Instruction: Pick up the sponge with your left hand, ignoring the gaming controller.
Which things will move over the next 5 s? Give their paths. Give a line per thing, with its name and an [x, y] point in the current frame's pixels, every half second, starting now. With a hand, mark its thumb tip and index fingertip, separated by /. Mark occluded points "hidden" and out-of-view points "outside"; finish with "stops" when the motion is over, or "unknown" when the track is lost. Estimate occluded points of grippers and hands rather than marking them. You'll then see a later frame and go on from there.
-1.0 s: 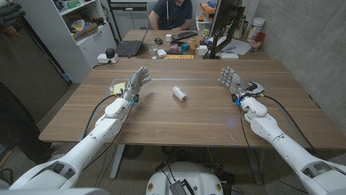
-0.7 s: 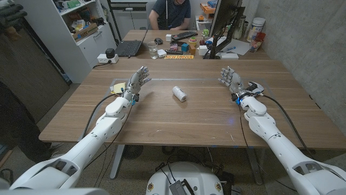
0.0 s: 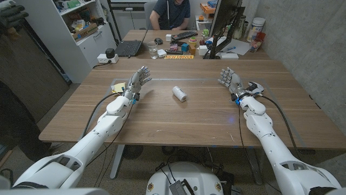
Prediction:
left robot hand: [144, 67]/[147, 67] [143, 67]/[147, 67] [142, 66]/[145, 67] [136, 67]/[134, 65] [128, 65]/[123, 61] [124, 62]/[117, 56] [121, 62]/[111, 51] [118, 61]/[104, 49] [119, 62]/[104, 50] [124, 67]/[111, 54] [127, 72]/[115, 60]
right robot hand: [228, 68]/[222, 70] [228, 68]/[222, 70] [227, 68]/[222, 70] [224, 68]/[219, 70] [223, 68]/[217, 70] [221, 67]/[216, 69] [220, 67]/[215, 69] stops

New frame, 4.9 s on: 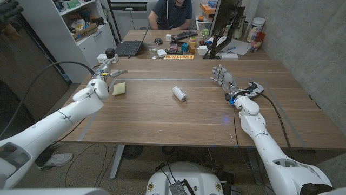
yellow sponge: [119, 89] [119, 89] [119, 89] [119, 89] [119, 89] hidden hidden hidden hidden [111, 75] [111, 69]
left robot hand: [126, 71]/[114, 58] [130, 76]/[118, 65] [134, 81]/[123, 70] [137, 86]/[128, 74] [136, 88]/[128, 76] [131, 82]/[124, 77] [127, 78]/[121, 76] [124, 76]/[119, 72] [120, 73]/[119, 69] [116, 69]/[118, 63] [113, 62]/[115, 57]

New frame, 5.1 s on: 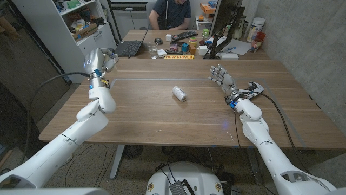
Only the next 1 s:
yellow sponge: [111, 68] [113, 62] [113, 60]
left robot hand: [113, 61]/[115, 56] [110, 54]/[112, 50] [109, 52]/[112, 48]

